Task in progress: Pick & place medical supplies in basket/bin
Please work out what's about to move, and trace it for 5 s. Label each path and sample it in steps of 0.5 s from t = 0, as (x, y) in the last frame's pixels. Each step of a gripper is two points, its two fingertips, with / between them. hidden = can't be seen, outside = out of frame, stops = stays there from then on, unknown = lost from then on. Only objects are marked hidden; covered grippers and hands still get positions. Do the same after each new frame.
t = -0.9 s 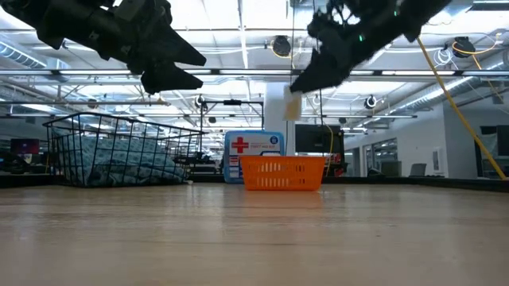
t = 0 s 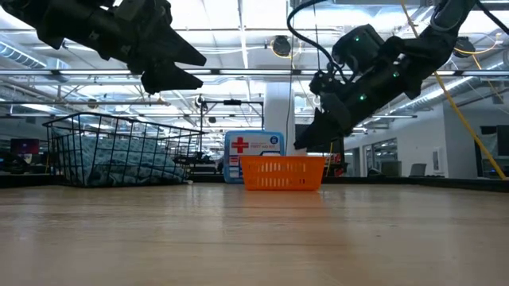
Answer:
robot's left gripper: (205, 84)/(207, 61) (206, 83)/(208, 60) (206, 83)/(207, 60) (208, 78)/(209, 55) (165, 51)/(158, 32) (129, 37)/(111, 12) (128, 64)/(111, 42) (128, 68)/(110, 47) (128, 70)/(110, 55) stops
robot's right gripper: (293, 152)/(295, 152) (293, 152)/(295, 152) (294, 126)/(297, 129) (344, 41)/(344, 51) (379, 61)/(377, 71) (386, 63)/(384, 72) (381, 72)/(377, 82) (381, 107)/(378, 115) (383, 115)/(379, 119) stops

